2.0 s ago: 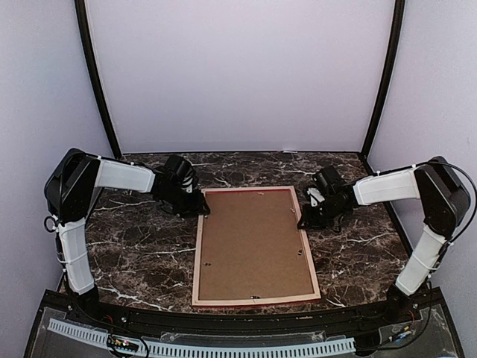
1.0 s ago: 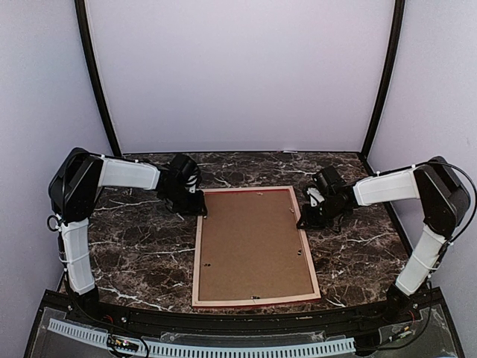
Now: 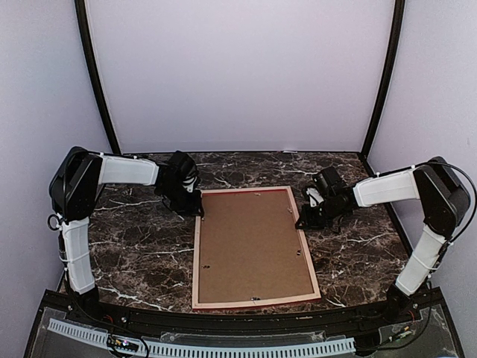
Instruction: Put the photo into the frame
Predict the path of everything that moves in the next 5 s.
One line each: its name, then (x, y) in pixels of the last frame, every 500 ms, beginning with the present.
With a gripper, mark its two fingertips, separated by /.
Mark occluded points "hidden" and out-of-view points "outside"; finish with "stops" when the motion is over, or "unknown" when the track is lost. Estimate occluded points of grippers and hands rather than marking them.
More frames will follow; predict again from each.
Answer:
robot's left gripper: (197, 216)/(204, 215) (195, 218)/(209, 216) (185, 230)/(204, 230) (190, 251)/(212, 258) (187, 259)/(208, 268) (191, 259)/(208, 268) (194, 261)/(207, 264) (195, 261)/(205, 263) stops

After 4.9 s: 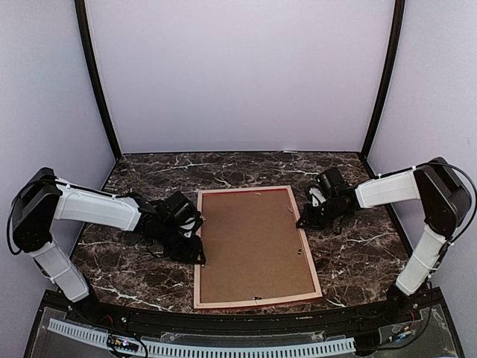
robot's left gripper: (193, 262)/(203, 262) (193, 262)/(202, 262) (189, 260)/(205, 261) (190, 259)/(205, 261) (193, 261)/(204, 263) (193, 262)/(203, 264) (185, 257)/(202, 260) (193, 243)/(205, 244) (196, 240)/(204, 241) stops
robot's right gripper: (298, 225)/(303, 226) (298, 225)/(303, 226) (298, 225)/(303, 226) (298, 225)/(303, 226) (298, 225)/(303, 226) (298, 225)/(303, 226) (298, 226)/(302, 226) (300, 227)/(304, 227) (305, 236)/(320, 238) (298, 252)/(315, 253) (298, 255)/(312, 255)

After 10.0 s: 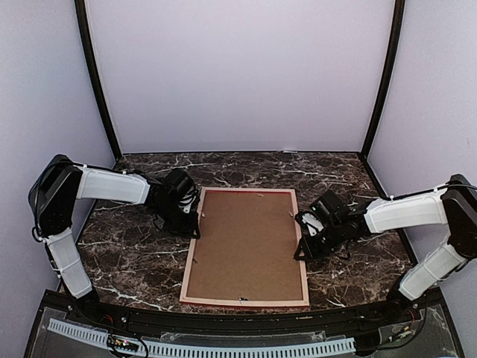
robot's right gripper: (296, 257)/(304, 255) (298, 253)/(305, 251) (294, 254)/(303, 252) (295, 254)/(304, 252) (296, 253)/(303, 251) (293, 254)/(303, 251) (295, 255)/(302, 252) (293, 253)/(303, 250) (289, 248)/(302, 246) (292, 252)/(303, 249) (294, 252)/(302, 249)

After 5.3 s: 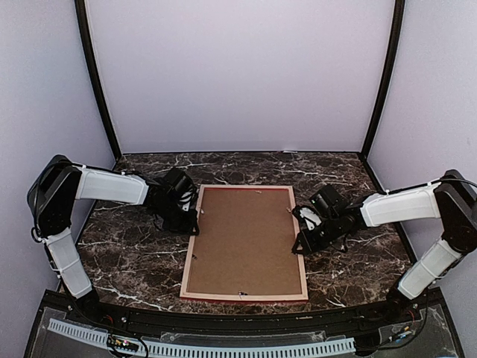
robot's right gripper: (294, 250)/(302, 248) (296, 234)/(310, 231) (287, 209)/(303, 209) (285, 207)/(298, 206) (287, 209)/(296, 208) (289, 209)/(296, 208) (287, 206)/(293, 204) (288, 203)/(295, 204) (285, 204)/(295, 203) stops

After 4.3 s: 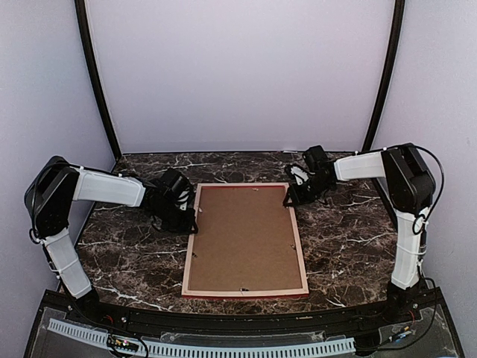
wooden picture frame with brown backing: (244, 240) (244, 240) (244, 240) (244, 241) (244, 241) (244, 241) (244, 241) (244, 242) (242, 244) (238, 249) (237, 249)
robot's right gripper: (284, 204)/(292, 203) (285, 204)/(292, 203) (283, 204)/(292, 203) (285, 206)/(293, 203) (285, 206)/(294, 204) (286, 207)/(295, 203) (288, 207)/(295, 204) (289, 206)/(298, 204) (296, 206)/(309, 206) (289, 211)/(304, 210) (286, 218)/(300, 215)

